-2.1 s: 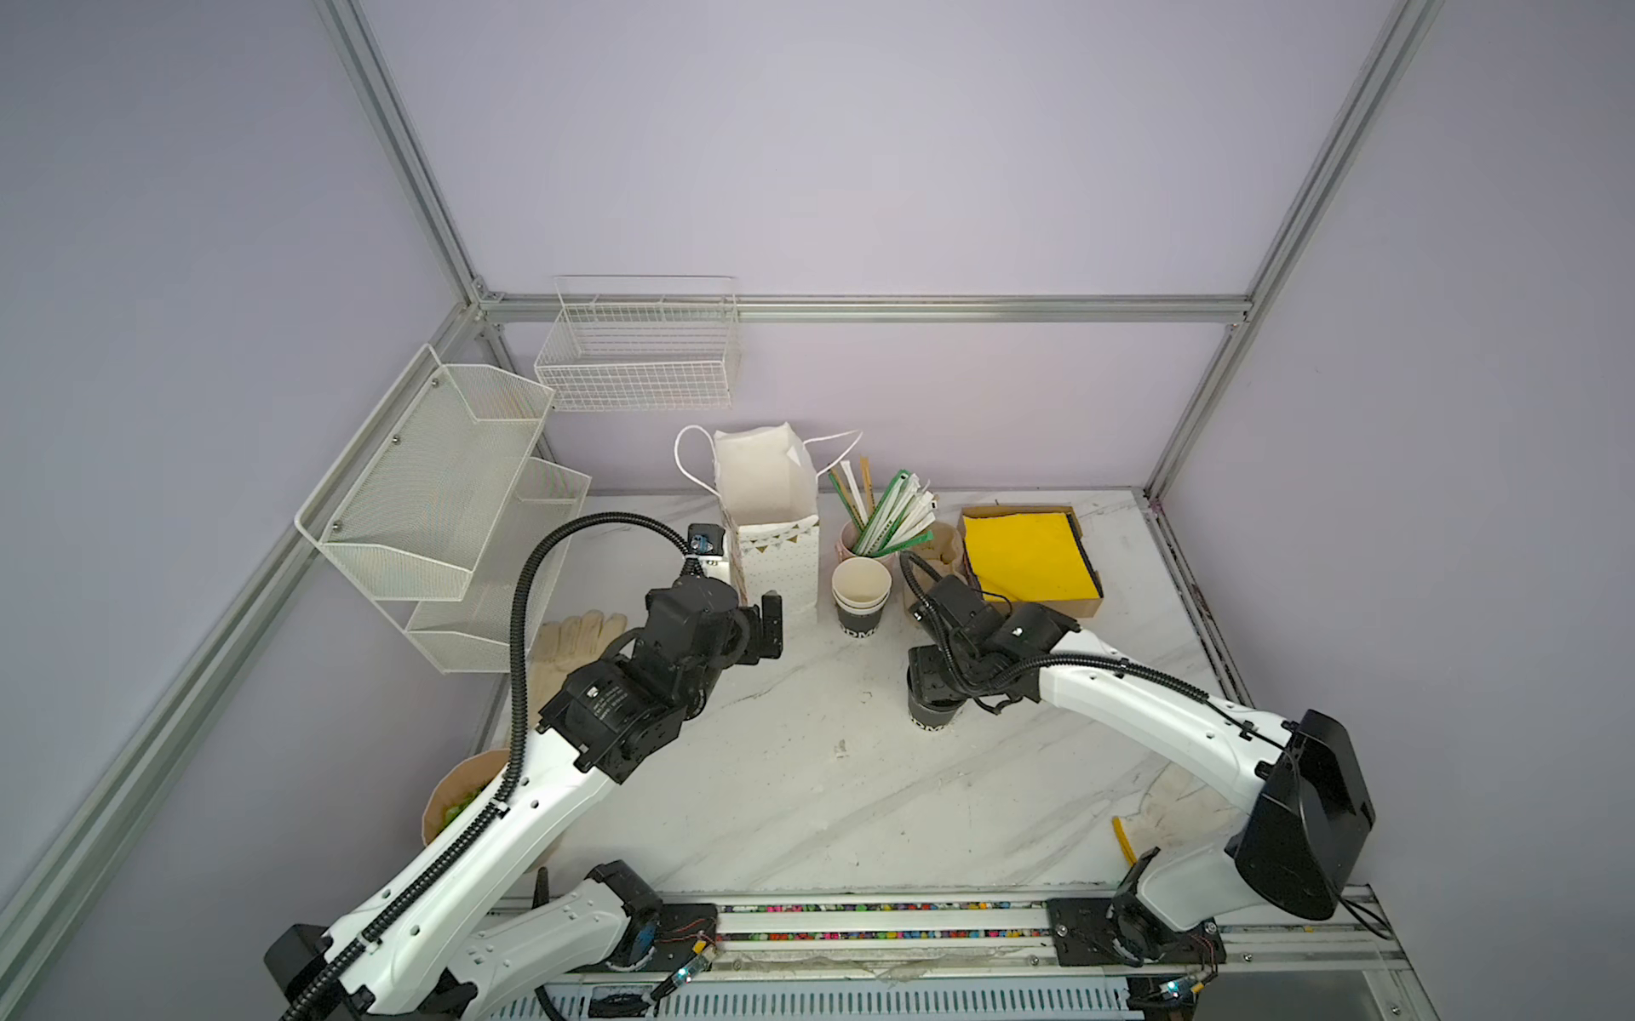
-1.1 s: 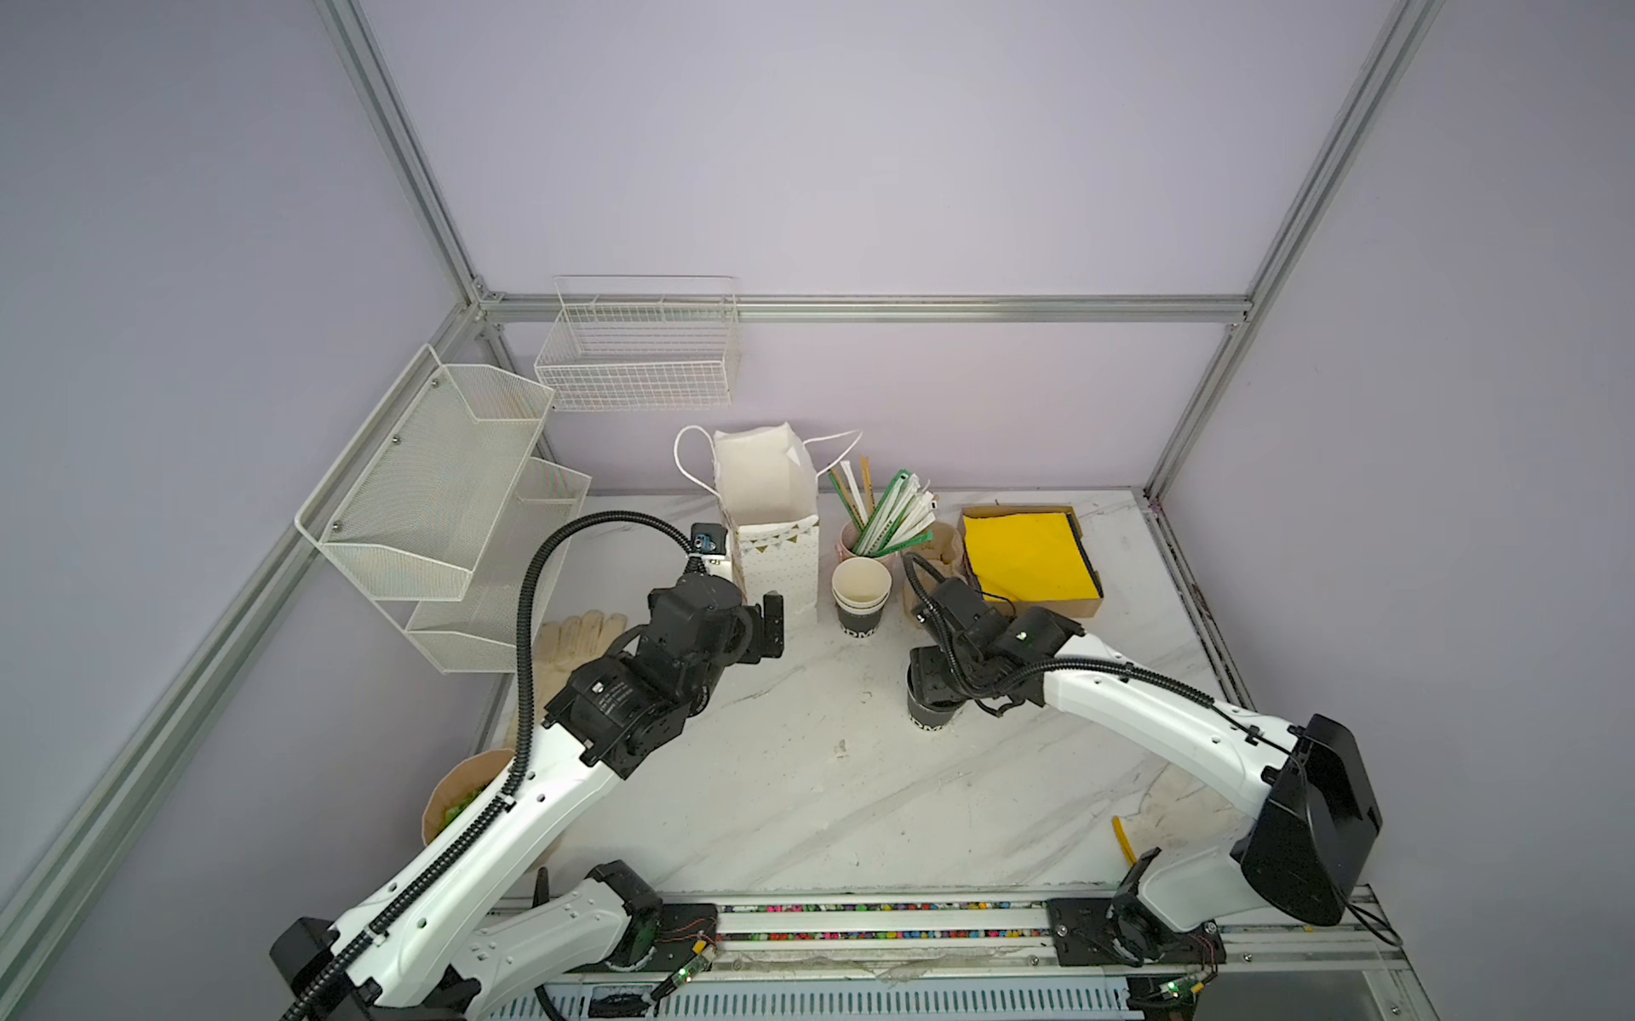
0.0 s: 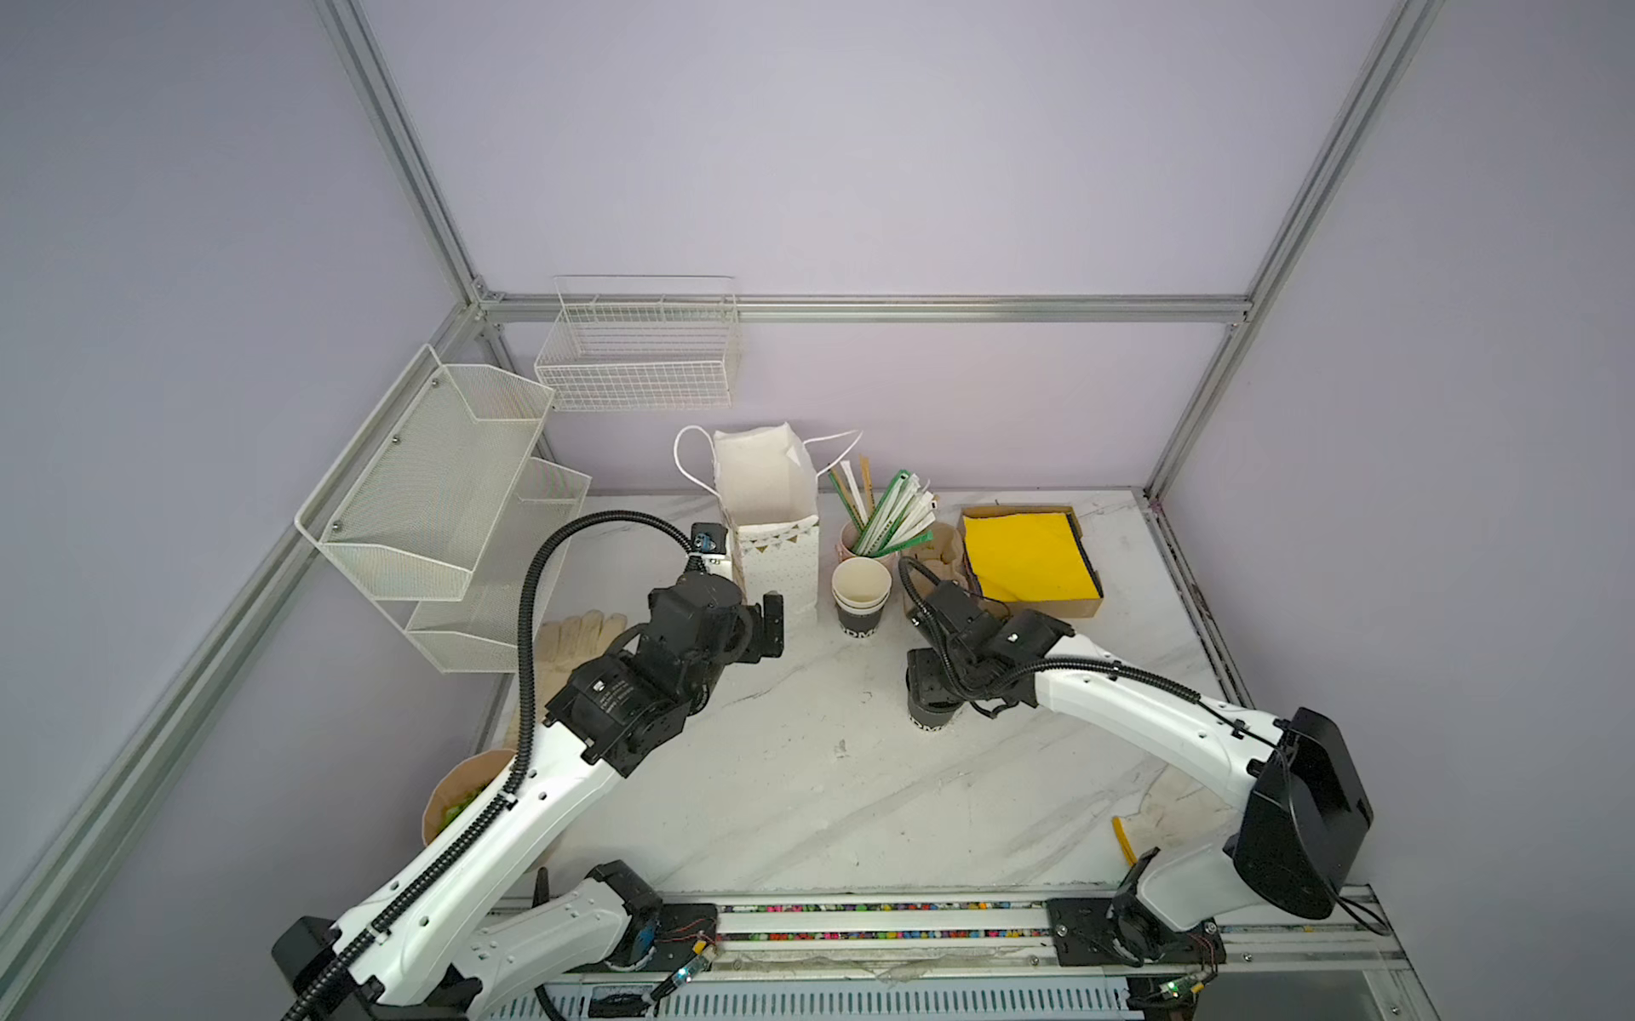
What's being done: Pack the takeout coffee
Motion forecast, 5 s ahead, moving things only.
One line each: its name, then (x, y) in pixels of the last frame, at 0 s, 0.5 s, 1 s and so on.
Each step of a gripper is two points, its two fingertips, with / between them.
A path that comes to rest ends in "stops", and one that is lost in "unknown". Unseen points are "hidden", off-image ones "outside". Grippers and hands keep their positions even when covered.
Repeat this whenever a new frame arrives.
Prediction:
black lidded coffee cup: (932, 697) (932, 697) (931, 695) (928, 690) (944, 693) (1024, 670) (1127, 643) (1111, 647) (1111, 642) stops
robot's left gripper: (697, 591)/(775, 597) (722, 604)/(797, 614) (780, 704)/(839, 707) (801, 705)/(857, 705) (767, 702)/(828, 702) (753, 650)/(818, 653) (750, 634)/(815, 637) (740, 628)/(806, 628) stops
robot's right gripper: (915, 685)/(962, 682) (914, 687)/(961, 684) (910, 682)/(956, 680) (911, 684)/(957, 682) (916, 675)/(963, 672) (1027, 619)/(1078, 633) (1118, 614)/(1166, 639) (1102, 621)/(1146, 646) (1103, 615)/(1146, 639) (1104, 600)/(1152, 627) (1100, 597)/(1152, 625)

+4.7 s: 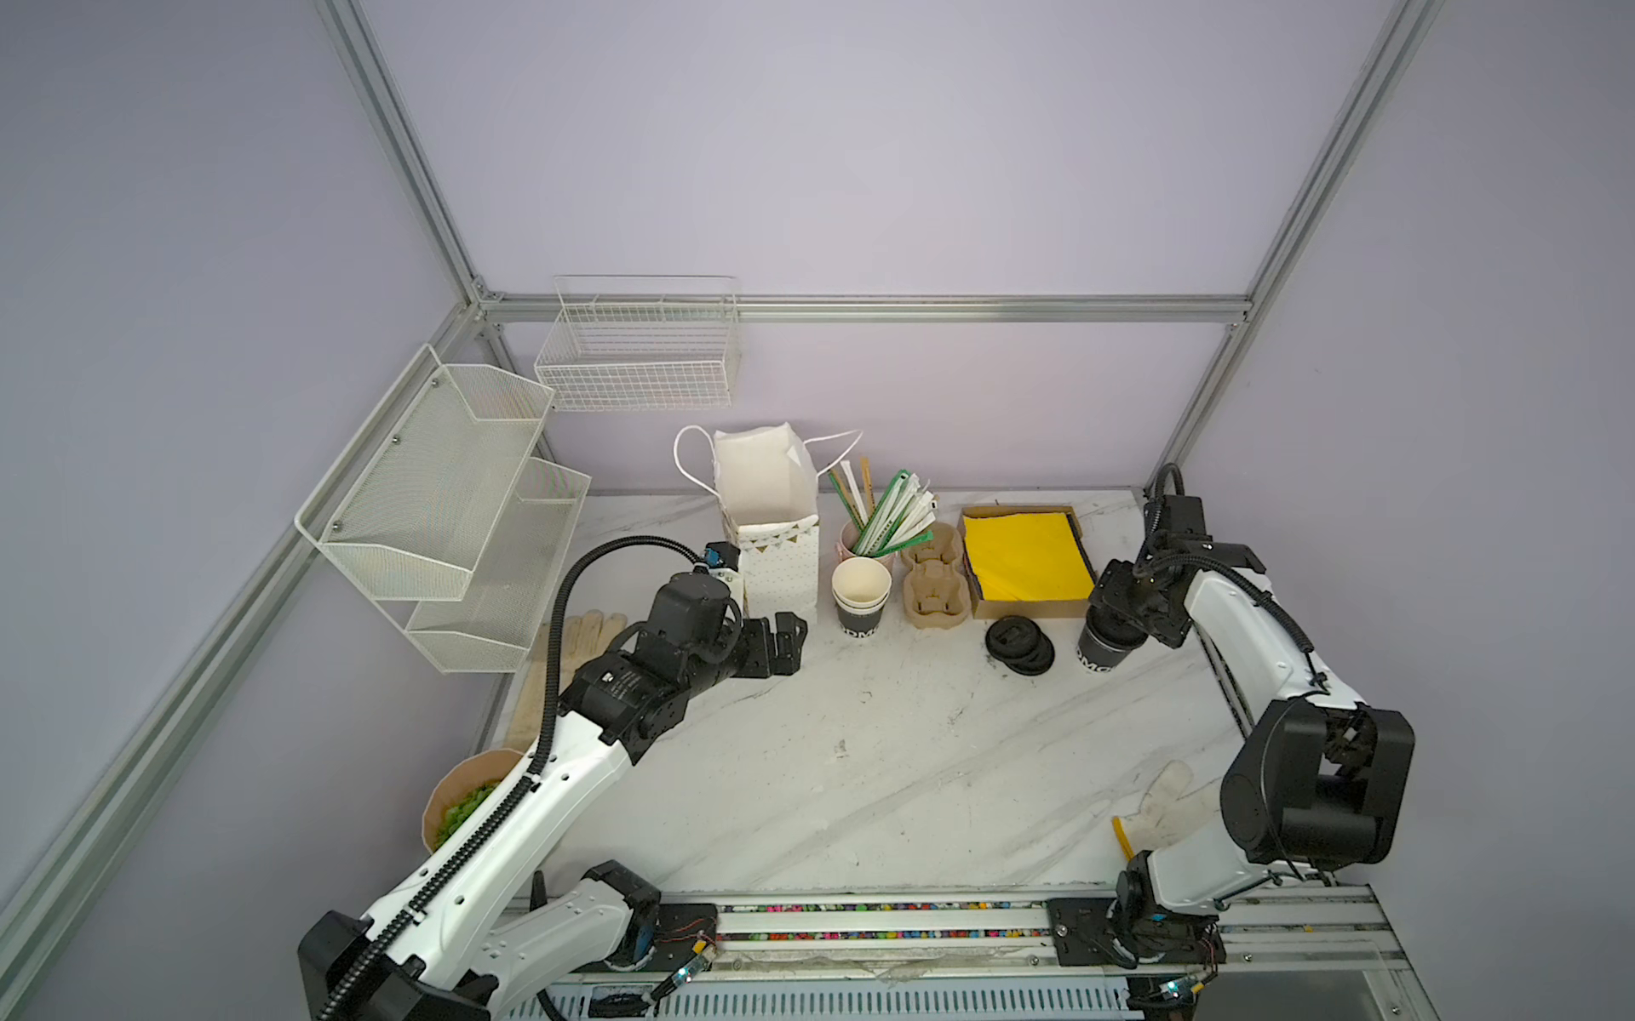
robot's left gripper: (739, 627)/(805, 627) (730, 622)/(797, 622) (695, 611)/(766, 607) stops
robot's right gripper: (1103, 599)/(1154, 628) (1080, 571)/(1127, 595) (975, 569)/(1005, 579) (945, 582)/(973, 587) (949, 581)/(971, 585) (954, 586)/(966, 588) (957, 586)/(964, 587) (953, 585)/(966, 587) (932, 553)/(950, 558) (918, 560)/(938, 564) (915, 560)/(933, 564)

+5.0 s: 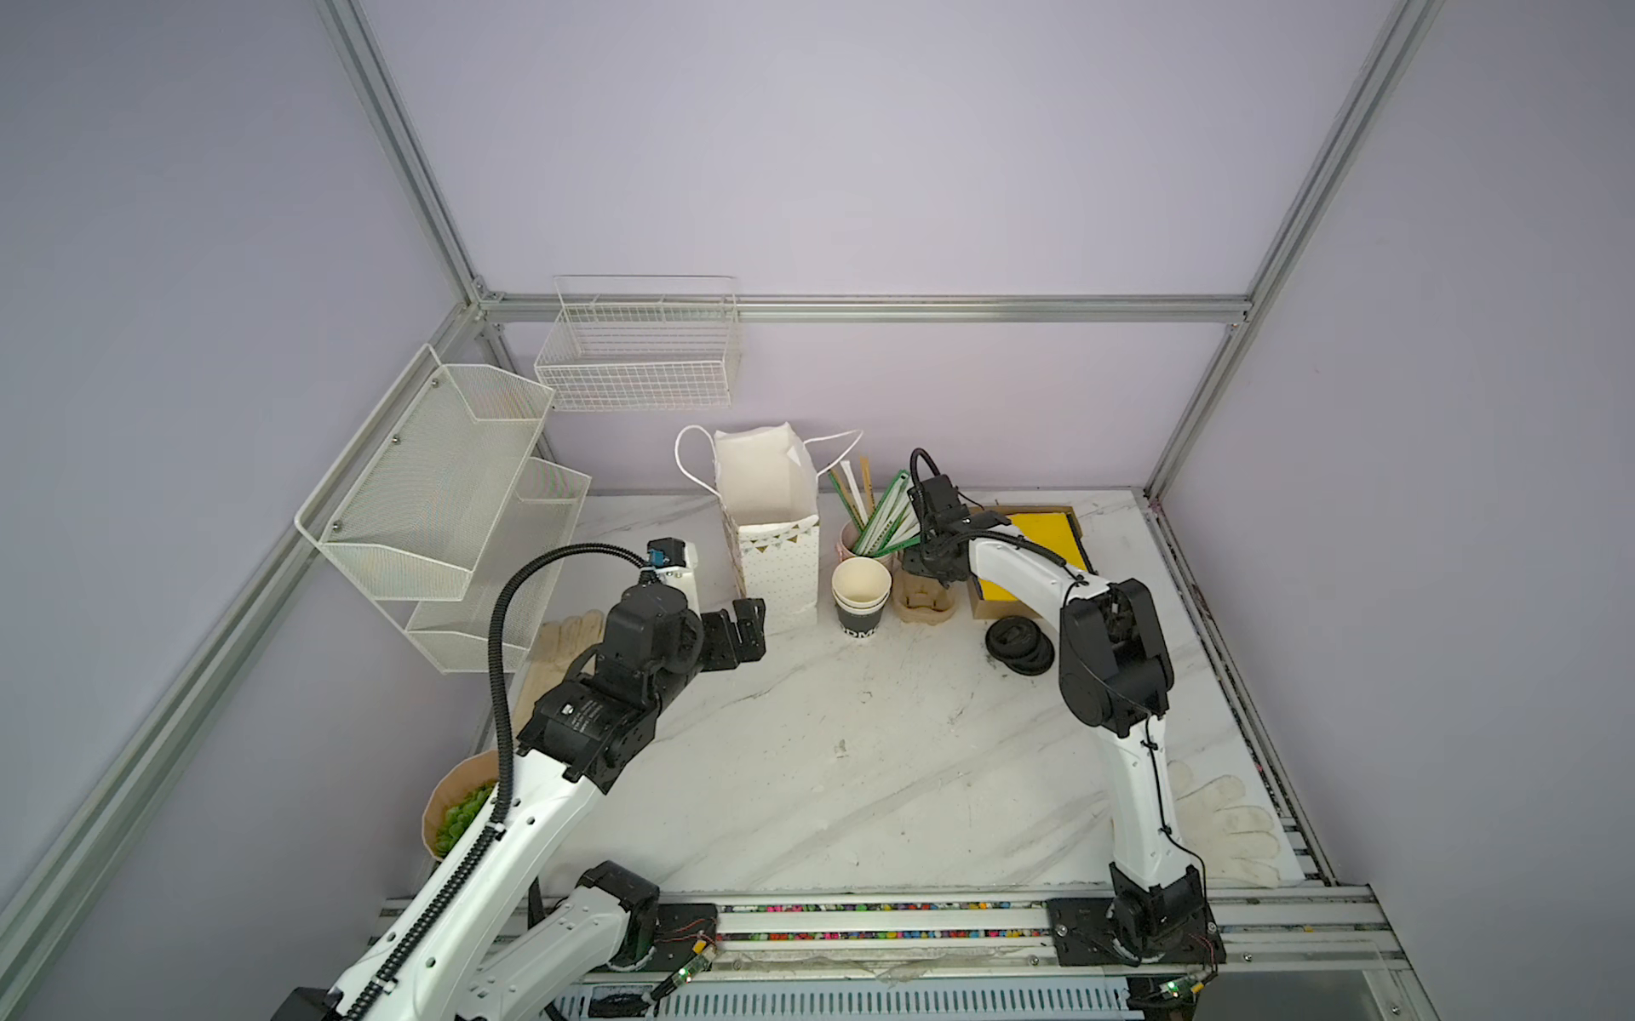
brown pulp cup carrier: (922, 567) (930, 567) (955, 555) (981, 543) (1018, 570) (1040, 592) (1036, 592) (1027, 580) (1012, 567) (1027, 542) (1061, 510)
white paper bag: (772, 526) (772, 526) (772, 526) (772, 526) (772, 526) (772, 526) (772, 526) (767, 526) (764, 532) (748, 533) (783, 565)
white wrapped straw: (897, 528) (899, 528) (906, 528) (913, 528) (976, 638) (1028, 724) (1044, 733) stops
robot's left gripper: (694, 612)/(762, 604) (693, 612)/(762, 604) (697, 613)/(764, 606) (687, 613)/(754, 599) (672, 552)/(737, 525) (687, 508)/(743, 483) (693, 507)/(741, 489) (713, 507)/(729, 502) (713, 500)/(715, 499) (644, 472)/(645, 472) (719, 552)/(720, 551)
robot's right gripper: (915, 560)/(933, 564) (921, 559)/(937, 562) (927, 552)/(944, 555) (963, 527)/(982, 532) (1016, 563)/(1036, 568) (1031, 587)/(1051, 591) (1024, 587)/(1043, 591) (1016, 570)/(1036, 573) (998, 556)/(1017, 558) (1005, 538)/(1024, 540) (1045, 502)/(1066, 506)

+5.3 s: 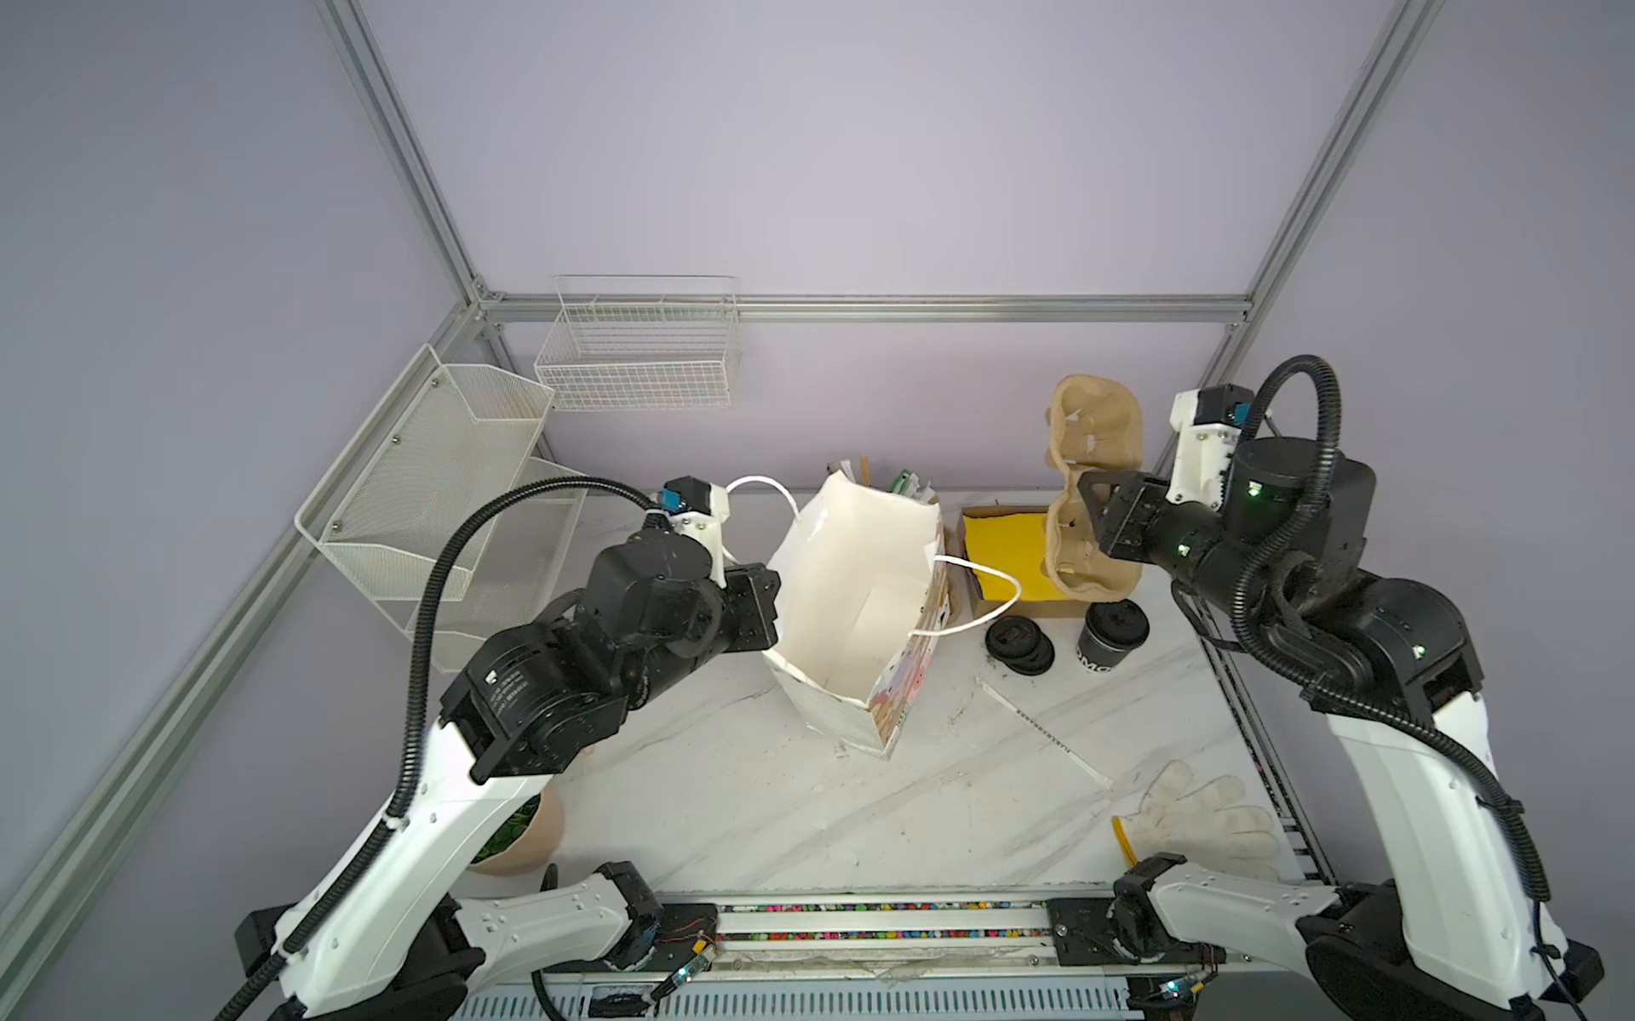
brown pulp cup carrier: (1093, 488) (1132, 485) (1055, 523) (1015, 557) (971, 590) (961, 600) (953, 610) (952, 613) (948, 615) (939, 625) (933, 634)
white paper bag: (853, 613) (915, 671) (943, 666) (957, 667) (955, 664) (948, 669) (938, 666) stops
robot's left gripper: (779, 581)/(781, 581) (851, 629)/(853, 629) (882, 632)/(884, 631) (900, 632)/(902, 632) (901, 630)/(903, 629) (894, 637)/(896, 636) (890, 644)/(892, 643) (880, 625)/(908, 617) (850, 606)/(882, 599) (780, 592)/(822, 589) (753, 594)/(797, 594)
robot's right gripper: (1081, 481)/(1103, 485) (1116, 477)/(1137, 483) (1046, 510)/(1063, 518) (1002, 541)/(1019, 549) (958, 569)/(977, 575) (940, 582)/(961, 587) (938, 594)/(958, 600) (941, 595)/(961, 601) (935, 597)/(956, 602) (927, 613)/(948, 617) (920, 611)/(942, 614)

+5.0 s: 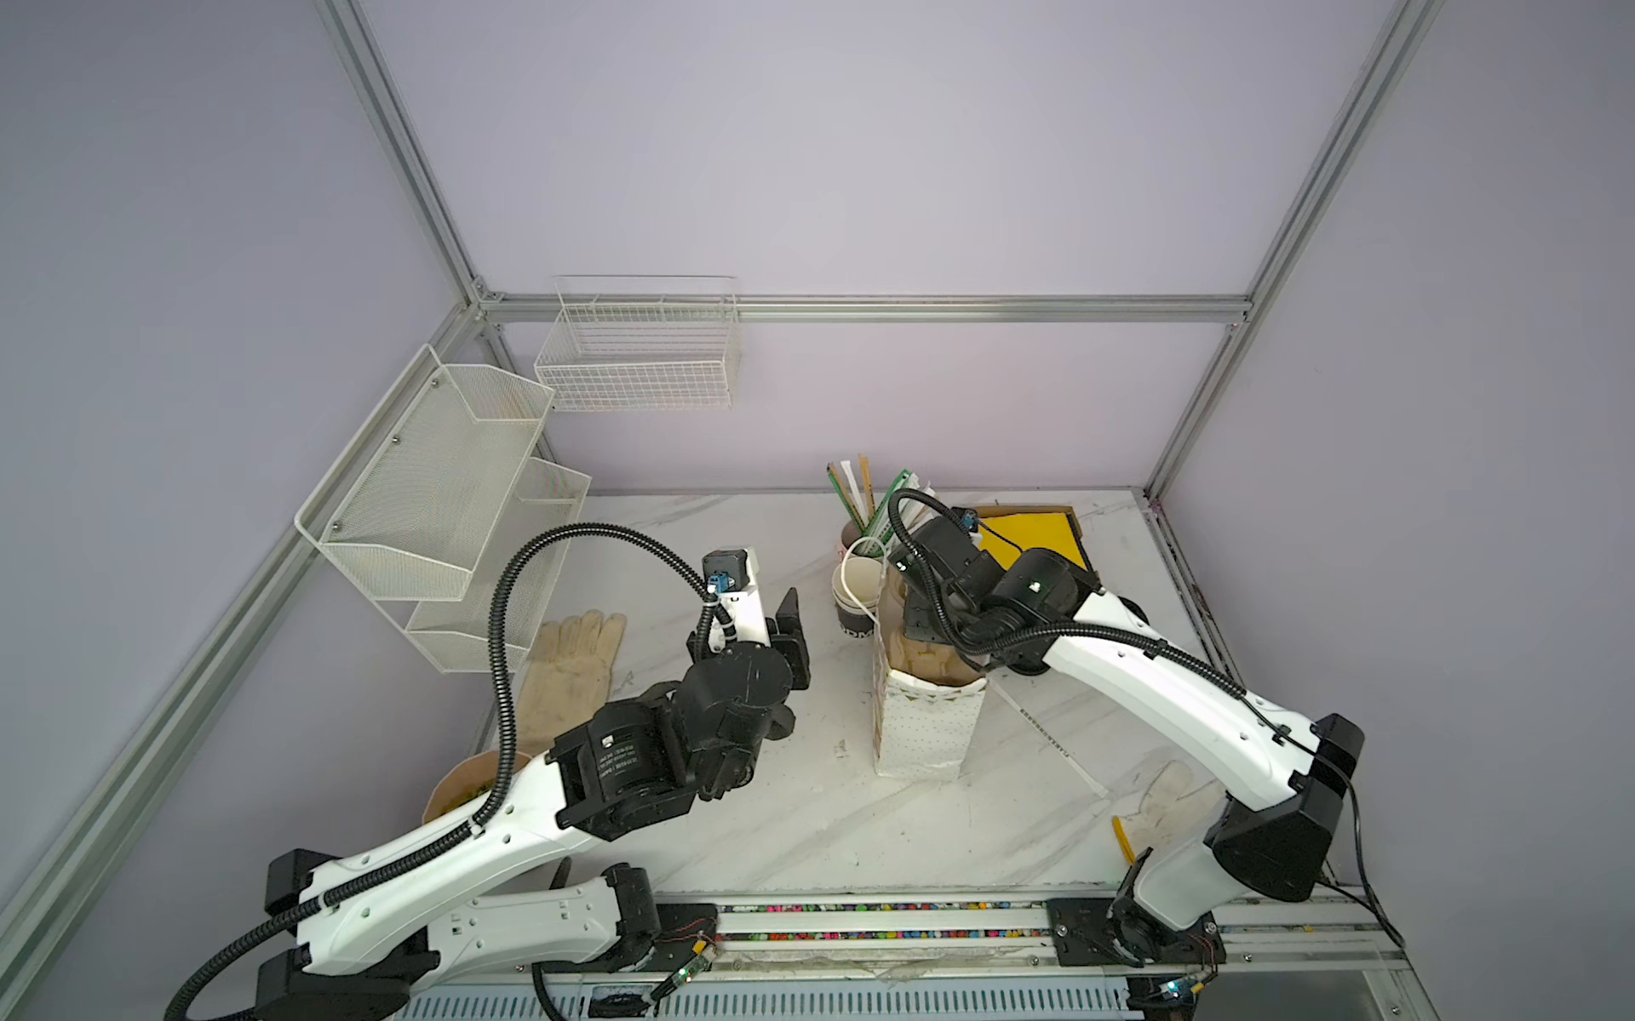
brown pulp cup carrier: (932, 633) (936, 647) (940, 654) (940, 657) (941, 662) (945, 668) (947, 668) (954, 660) (961, 651) stops
white paper bag: (930, 664) (933, 672) (938, 674) (938, 673) (938, 665) (944, 662) (948, 660) (958, 648) (967, 636) (975, 627) (978, 625)
robot's left gripper: (753, 593)/(797, 593) (752, 596)/(796, 598) (746, 600)/(791, 601) (743, 600)/(788, 601) (743, 601)/(788, 602) (743, 601)/(788, 602) (744, 601)/(791, 603) (746, 604)/(795, 605) (750, 604)/(800, 607) (751, 604)/(814, 609) (750, 595)/(835, 606)
robot's right gripper: (920, 611)/(941, 614) (924, 628)/(945, 631) (925, 632)/(946, 634) (930, 635)/(951, 637) (925, 647)/(944, 649) (928, 656)/(948, 657) (932, 635)/(974, 637) (934, 611)/(981, 608) (932, 601)/(992, 597) (932, 565)/(998, 564) (964, 489)/(1040, 498)

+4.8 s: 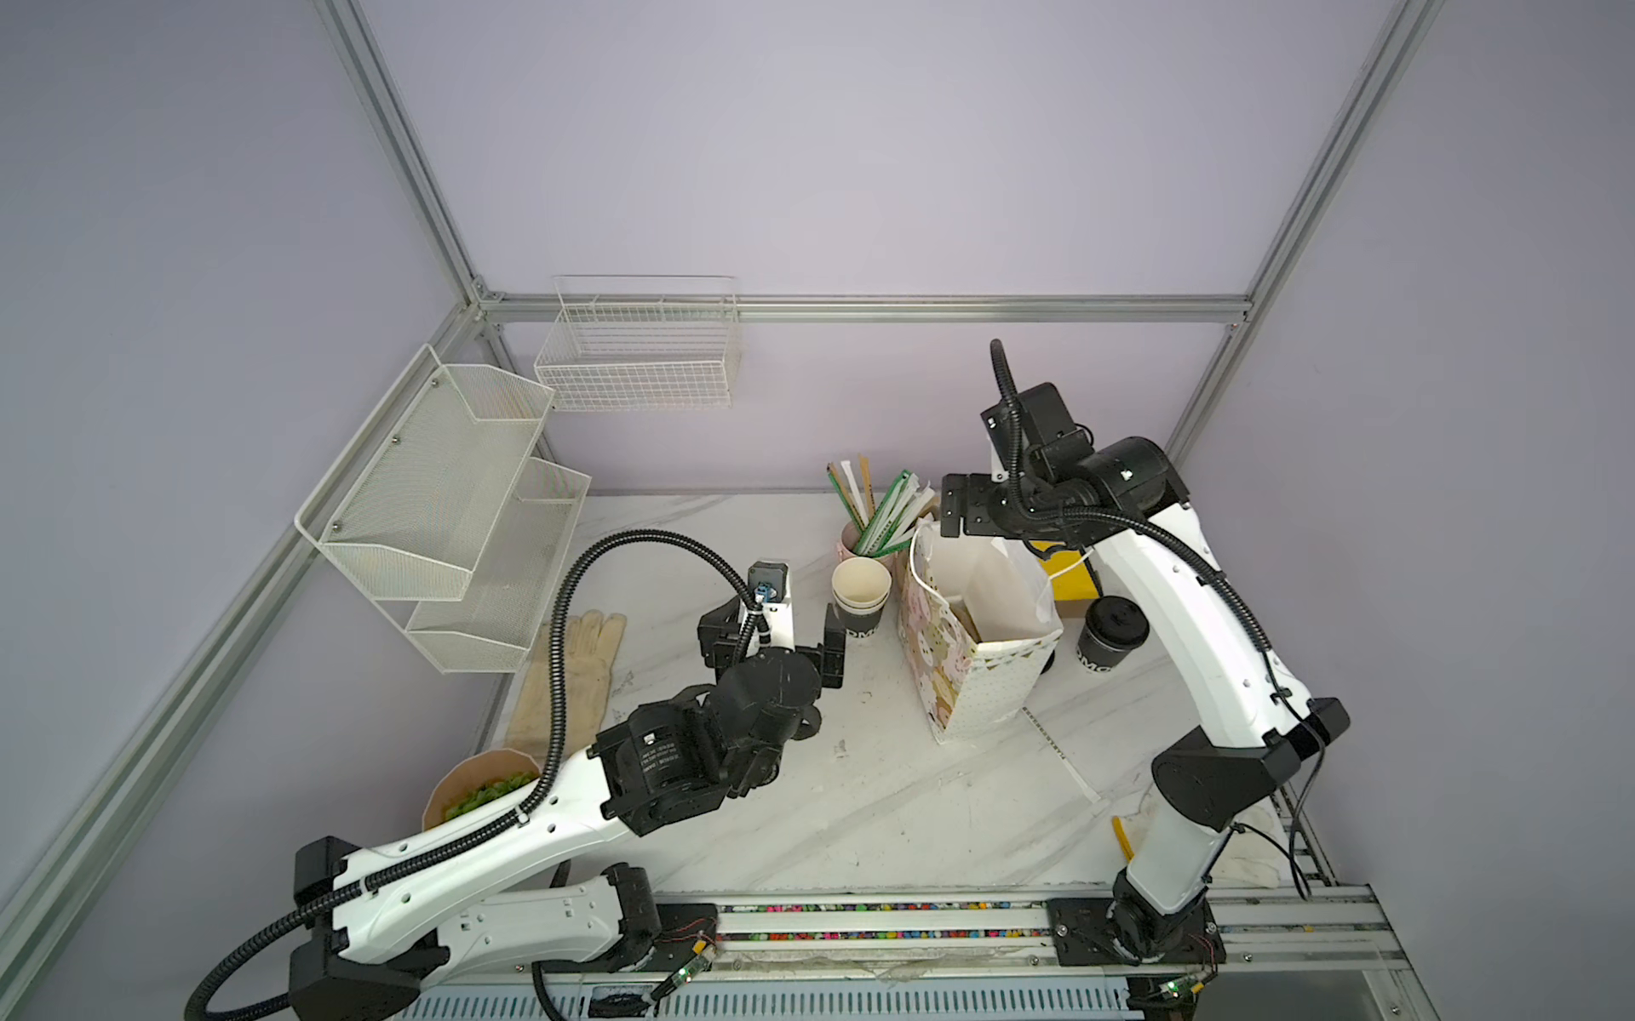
robot's left gripper: (745, 598)/(830, 608) (728, 580)/(810, 586) (720, 582)/(798, 584) (714, 584)/(792, 585) (712, 586)/(790, 585) (715, 594)/(791, 593) (719, 597)/(794, 596) (721, 603)/(796, 604) stops
robot's right gripper: (943, 511)/(1016, 515) (1016, 477)/(1096, 499) (1085, 495)/(1165, 530) (1116, 516)/(1186, 560) (1129, 541)/(1192, 590) (1117, 552)/(1177, 597) (1105, 584)/(1165, 624) (1095, 597)/(1150, 634) stops

